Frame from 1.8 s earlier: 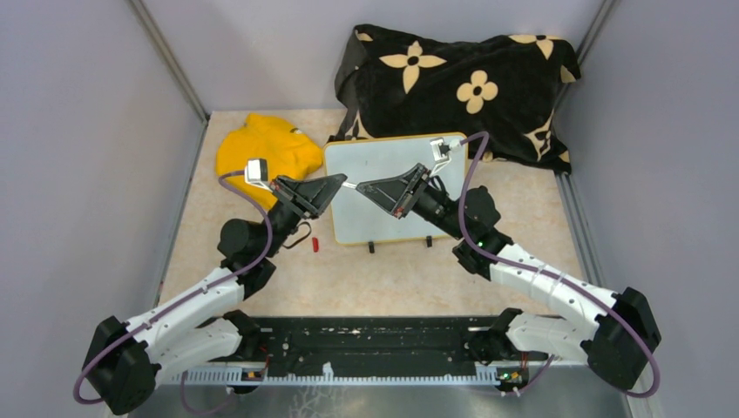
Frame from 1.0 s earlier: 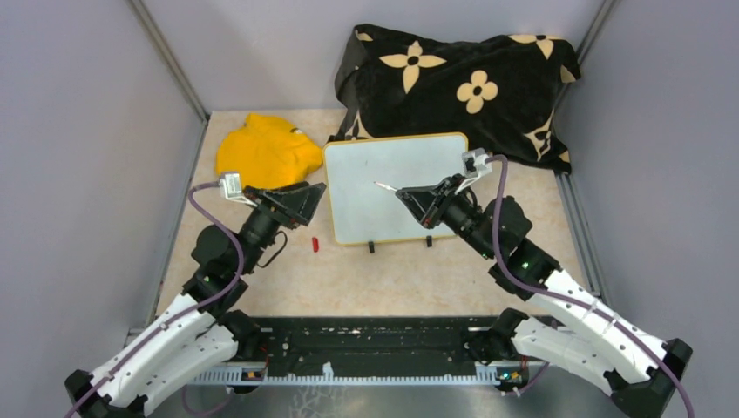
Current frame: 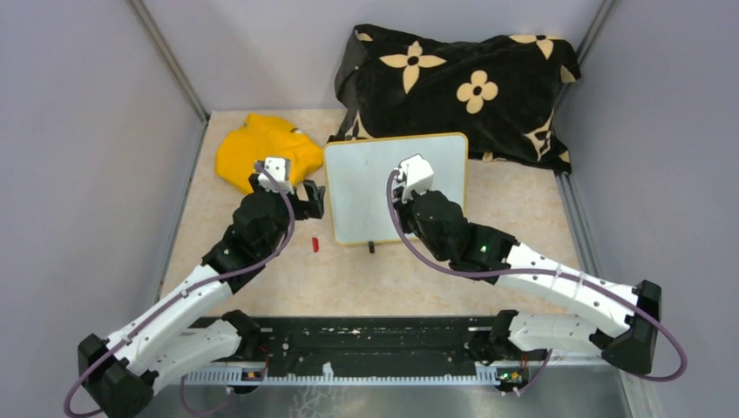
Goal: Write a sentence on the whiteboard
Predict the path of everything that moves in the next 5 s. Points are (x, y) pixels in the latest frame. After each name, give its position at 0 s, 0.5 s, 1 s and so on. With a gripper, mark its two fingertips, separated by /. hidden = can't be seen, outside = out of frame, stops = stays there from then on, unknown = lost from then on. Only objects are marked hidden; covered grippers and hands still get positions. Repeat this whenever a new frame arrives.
white marker with red tip: (402, 204) (395, 211) (395, 216) (398, 214) (399, 214) (401, 216) (399, 218) (396, 216) (392, 218) (379, 216) (365, 208)
robot's left gripper: (287, 182)/(321, 186) (293, 175)/(321, 176) (279, 175)/(304, 163) (247, 180)/(276, 164) (259, 169)/(291, 163) (290, 180)/(310, 183) (292, 175)/(310, 175) (312, 179)/(323, 185) (327, 192)/(329, 197) (333, 196)/(334, 202) (335, 200)/(336, 204)
robot's right gripper: (394, 199)/(397, 197) (391, 206)/(394, 205) (395, 214)/(398, 212) (399, 213)/(402, 211) (400, 214)/(403, 212) (402, 214)/(405, 212) (398, 219)/(401, 217) (397, 216)/(400, 214) (392, 216)/(395, 215) (377, 214)/(380, 212) (362, 203)/(365, 201)

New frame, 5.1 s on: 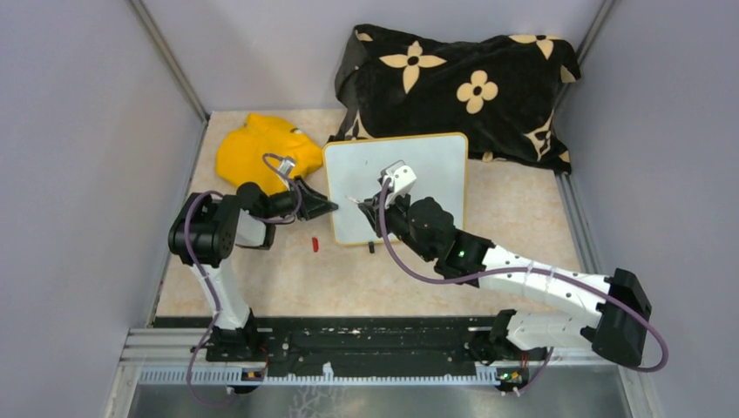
white marker with red tip: (363, 206) (361, 204) (361, 200) (360, 191) (359, 182) (359, 177) (361, 175) (362, 176) (365, 181) (368, 181) (371, 179)
robot's right gripper: (361, 203)/(363, 201) (360, 203)/(362, 201) (359, 198)/(362, 196) (353, 187)/(356, 185) (353, 178)/(356, 177) (355, 172)/(358, 171) (357, 171)/(361, 170) (360, 174)/(363, 173) (364, 180)/(367, 179) (369, 183)/(372, 183) (375, 170)/(378, 169)

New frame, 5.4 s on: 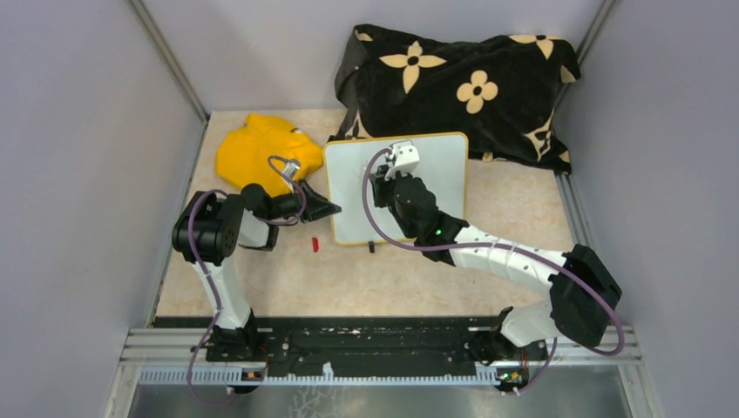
white marker with red tip: (374, 177) (372, 181) (363, 192) (368, 189) (375, 186) (376, 185) (374, 187) (377, 187) (379, 185) stops
robot's right gripper: (372, 173)/(375, 173) (370, 177)/(373, 176) (362, 188)/(365, 188) (355, 198)/(358, 197) (378, 178)/(381, 177) (375, 183)/(378, 182) (374, 184)/(377, 183) (377, 185)/(380, 184) (379, 184)/(382, 184) (379, 179)/(382, 178) (374, 180)/(377, 179)

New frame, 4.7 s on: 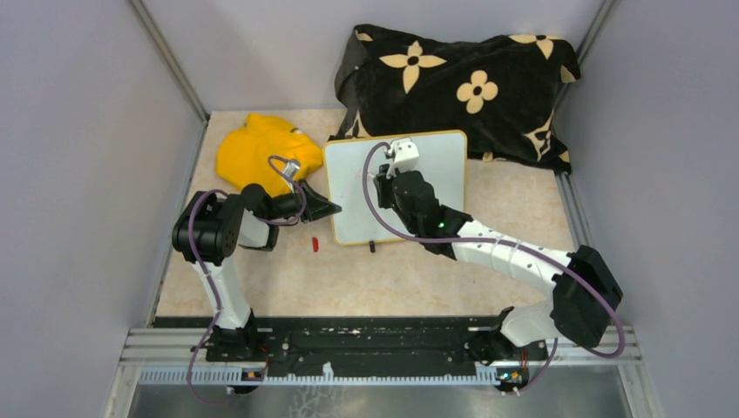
white marker with red tip: (378, 179) (374, 182) (376, 188) (380, 185) (384, 181) (385, 180) (389, 187) (392, 187) (393, 181) (398, 176) (410, 176)
robot's right gripper: (377, 178)/(380, 177) (373, 181)/(376, 180) (376, 186)/(379, 186) (385, 178)/(388, 178) (382, 177)/(386, 176) (383, 177)/(386, 177) (388, 186)/(391, 185) (392, 185)/(395, 185) (394, 178)/(397, 178) (390, 172)/(394, 172) (405, 169)/(408, 168)

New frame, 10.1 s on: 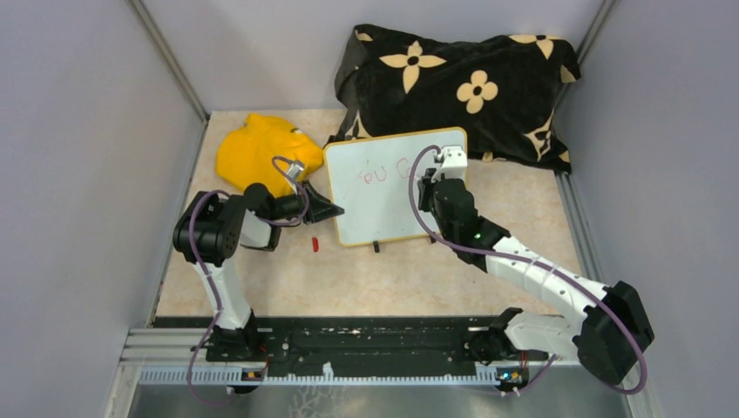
white marker with red tip: (421, 182) (423, 179) (424, 179) (425, 183) (427, 178) (428, 176) (428, 180) (428, 179) (427, 175) (429, 173) (434, 173)
robot's right gripper: (422, 181)/(425, 181) (424, 175)/(427, 175) (424, 175)/(427, 175) (426, 182)/(429, 182) (429, 172)/(432, 172) (428, 173)/(431, 173) (428, 179)/(431, 179) (428, 180)/(431, 180) (426, 175)/(430, 176) (430, 169)/(433, 169) (434, 167)/(437, 167)

